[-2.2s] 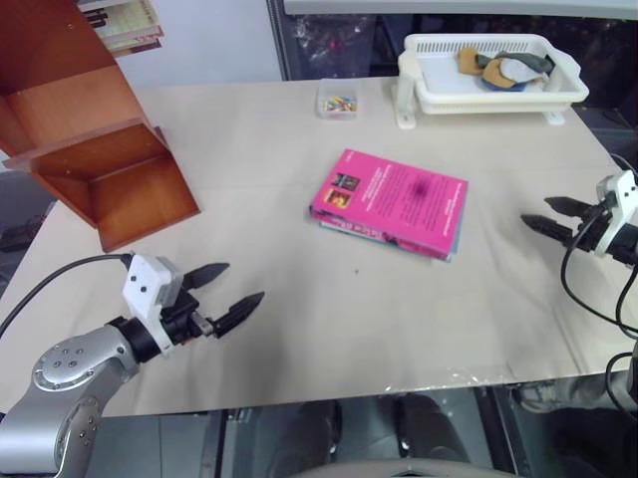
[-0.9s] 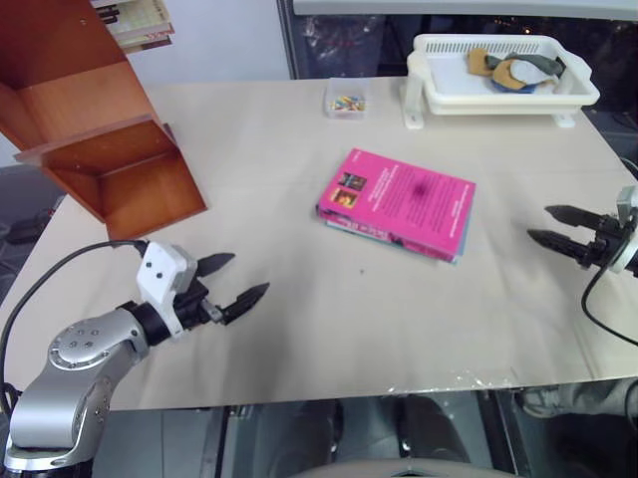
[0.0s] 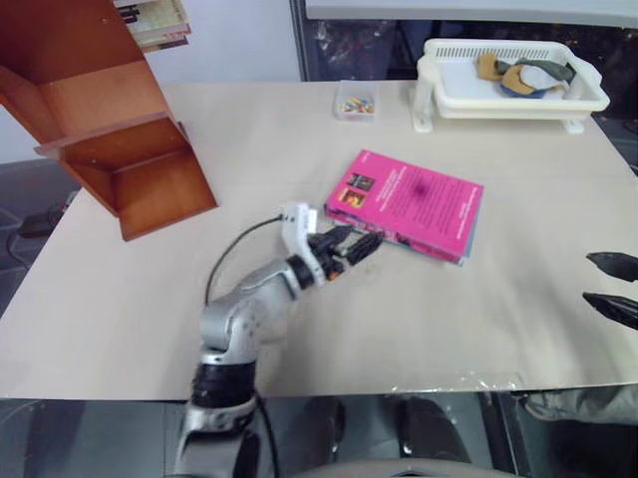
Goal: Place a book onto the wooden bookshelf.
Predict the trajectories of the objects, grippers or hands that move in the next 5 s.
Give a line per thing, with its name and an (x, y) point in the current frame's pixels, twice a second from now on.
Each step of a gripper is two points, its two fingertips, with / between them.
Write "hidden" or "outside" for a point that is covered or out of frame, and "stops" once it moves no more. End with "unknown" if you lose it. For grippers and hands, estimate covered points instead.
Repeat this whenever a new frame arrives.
pink book: (404, 205) (406, 203) (408, 199) (407, 195) (403, 192) (402, 192) (395, 192) (383, 192) (380, 192) (384, 193) (388, 195)
teal book: (406, 211) (407, 210) (408, 207) (407, 204) (403, 201) (402, 201) (396, 201) (392, 200) (395, 200) (400, 201) (406, 201)
left gripper: (353, 226)/(384, 234) (370, 222)/(392, 216) (369, 212)/(380, 199) (350, 195)/(359, 179) (333, 193)/(347, 185) (302, 208)/(333, 238) (296, 220)/(318, 269) (294, 223)/(315, 277) (299, 225)/(322, 265) (308, 224)/(333, 243) (317, 223)/(344, 221)
right gripper: (586, 256)/(582, 295) (594, 258)/(587, 297) (598, 256)/(590, 295) (583, 247)/(572, 283) (527, 209)/(503, 234) (513, 157)/(482, 167) (499, 158)/(473, 171) (481, 166)/(454, 179) (484, 184)/(463, 200) (506, 207)/(492, 233) (529, 230)/(522, 265)

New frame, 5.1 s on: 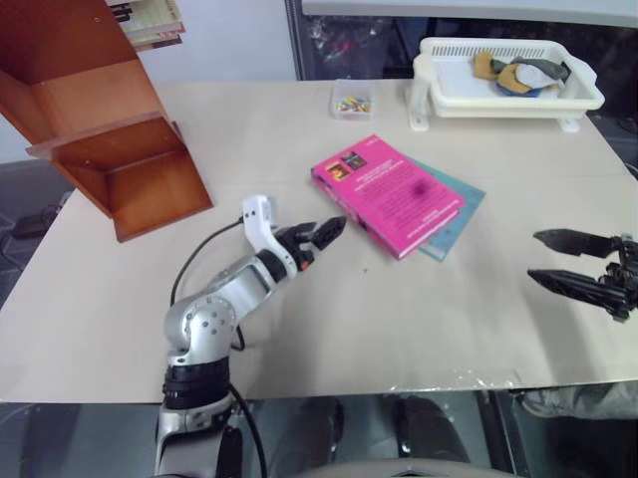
pink book: (389, 195) (389, 195) (390, 195) (393, 193) (388, 201) (385, 208) (385, 210) (388, 202) (391, 201) (394, 197) (362, 168)
teal book: (407, 201) (408, 201) (409, 201) (412, 200) (409, 209) (406, 213) (406, 215) (408, 208) stops
left gripper: (319, 223)/(346, 217) (340, 208)/(361, 194) (359, 198)/(373, 177) (362, 202)/(371, 187) (357, 212)/(364, 199) (354, 213)/(361, 198) (355, 216)/(362, 201) (357, 221)/(363, 209) (357, 217)/(362, 204) (357, 216)/(362, 203) (335, 193)/(339, 181)
right gripper: (533, 235)/(527, 272) (539, 244)/(533, 283) (542, 243)/(533, 283) (540, 241)/(530, 282) (536, 238)/(527, 277) stops

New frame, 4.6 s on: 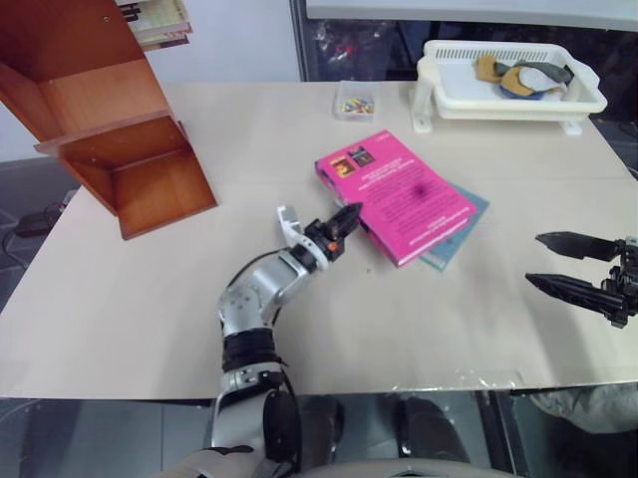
pink book: (395, 196) (354, 161) (370, 131) (343, 91) (263, 87) (165, 86) (111, 95) (95, 104) (91, 108) stops
teal book: (412, 207) (410, 207) (410, 207) (407, 206) (401, 204) (400, 203) stops
left gripper: (357, 216)/(362, 203) (329, 187)/(333, 175) (332, 153)/(344, 160) (290, 106)/(300, 121) (227, 84)/(229, 108) (140, 75)/(143, 105) (96, 82)/(103, 112) (84, 91)/(96, 124) (80, 89)/(100, 135) (76, 88)/(104, 145) (75, 65)/(107, 124)
right gripper: (534, 237)/(525, 275) (536, 235)/(527, 273) (545, 206)/(540, 243) (535, 184)/(535, 216) (512, 166)/(512, 193) (495, 160)/(494, 184) (491, 153)/(489, 178) (492, 139)/(489, 165) (491, 126)/(488, 153) (489, 113)/(486, 141) (489, 113)/(486, 142)

